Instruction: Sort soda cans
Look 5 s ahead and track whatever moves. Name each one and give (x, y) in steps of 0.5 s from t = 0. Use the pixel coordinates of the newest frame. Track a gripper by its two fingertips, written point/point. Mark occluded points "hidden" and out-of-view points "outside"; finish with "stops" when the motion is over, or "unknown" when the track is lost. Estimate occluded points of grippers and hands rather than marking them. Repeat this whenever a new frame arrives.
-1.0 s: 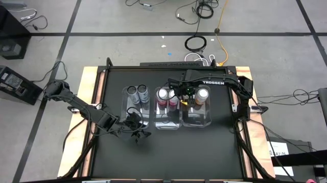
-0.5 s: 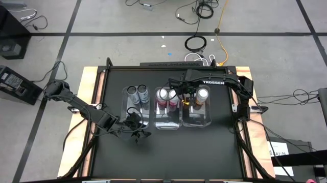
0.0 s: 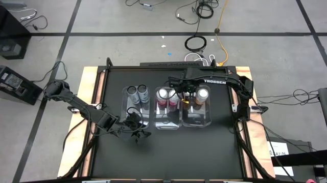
robot's left gripper: (146, 127)/(151, 134) (146, 127)/(151, 135) (146, 124)/(147, 136) (147, 124)/(148, 136) (140, 111)/(138, 124) (132, 104)/(130, 116) (126, 99)/(125, 110) (128, 103)/(127, 114) stops
robot's right gripper: (192, 97)/(193, 87) (189, 92)/(193, 81) (205, 107)/(209, 95) (205, 128)/(207, 117) (203, 124)/(203, 111) (207, 115)/(207, 104) (209, 114)/(209, 105) (209, 115)/(210, 105) (209, 114)/(210, 104) (206, 110)/(207, 100) (205, 110)/(205, 99)

